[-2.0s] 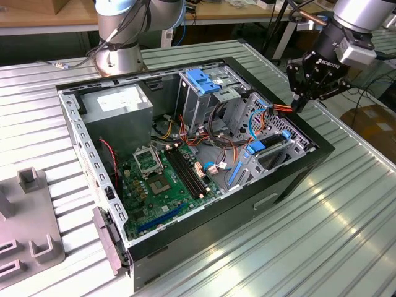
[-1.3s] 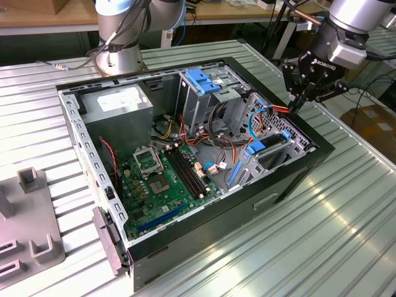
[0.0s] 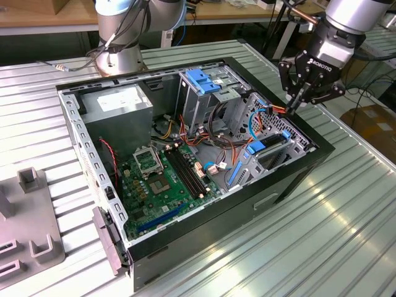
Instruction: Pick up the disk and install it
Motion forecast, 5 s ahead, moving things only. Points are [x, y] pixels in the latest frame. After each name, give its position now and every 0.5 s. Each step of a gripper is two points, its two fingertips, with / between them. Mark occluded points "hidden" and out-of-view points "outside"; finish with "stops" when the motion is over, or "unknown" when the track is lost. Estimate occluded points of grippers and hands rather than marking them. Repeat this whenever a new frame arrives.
red and orange SATA power cable: [271, 111] [271, 111] [270, 112] [270, 112] [269, 113] [268, 114] [268, 114] [267, 115] stops
gripper: [288, 108]/[291, 110] [288, 108]/[291, 110] [286, 109]/[289, 111] [286, 110]/[288, 112] [283, 112]/[286, 113] [282, 113]/[285, 115] [282, 114]/[284, 116] [280, 115]/[283, 117] [278, 116]/[281, 118] [277, 116]/[279, 118] [279, 119]/[281, 122]

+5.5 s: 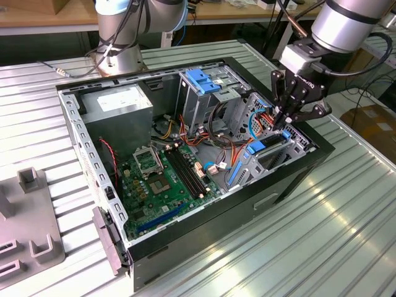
gripper: [278, 122]/[281, 124] [279, 125]/[281, 127] [278, 126]/[280, 128] [278, 127]/[280, 129] [278, 128]/[280, 130] [277, 130]/[280, 132] [277, 131]/[279, 133] stops

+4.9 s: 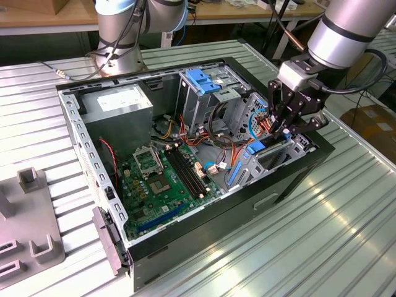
gripper: [275, 131]/[279, 135] [275, 131]/[280, 135] [276, 129]/[281, 134] [277, 128]/[281, 132] [279, 130]/[279, 130] [279, 130]/[279, 130] [279, 130]/[279, 130] [279, 130]/[279, 130] [280, 128]/[280, 128] [282, 125]/[282, 125] [284, 122]/[284, 122]

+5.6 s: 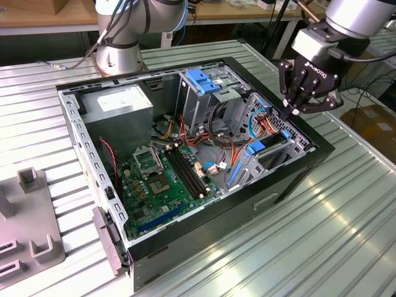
gripper: [287, 117]/[287, 117] [287, 113]/[287, 113] [283, 109]/[283, 109] [277, 104]/[277, 104] [273, 101]/[273, 101] [273, 103]/[273, 103] [274, 104]/[274, 104] [269, 103]/[275, 107] [266, 105]/[274, 110] [268, 109]/[270, 110] [269, 111]/[271, 113]

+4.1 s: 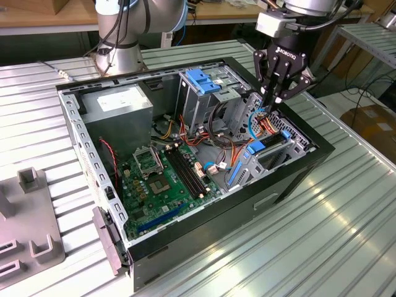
gripper: [266, 106]/[273, 110] [268, 109]/[270, 111] [269, 112]/[272, 113] [271, 114]/[274, 116] [273, 116]/[275, 118] [276, 120]/[279, 122] [275, 120]/[277, 121] [275, 120]/[277, 121] [275, 120]/[277, 121] [274, 121]/[276, 123] [274, 125]/[276, 127]

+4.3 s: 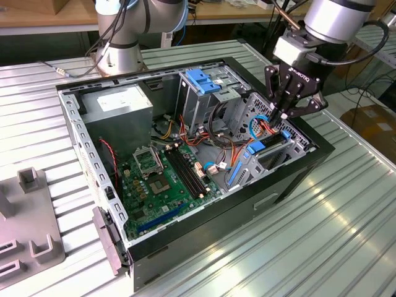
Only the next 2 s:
gripper: [275, 121]/[277, 122] [274, 123]/[276, 125] [274, 126]/[276, 128] [274, 129]/[276, 131] [273, 130]/[276, 132]

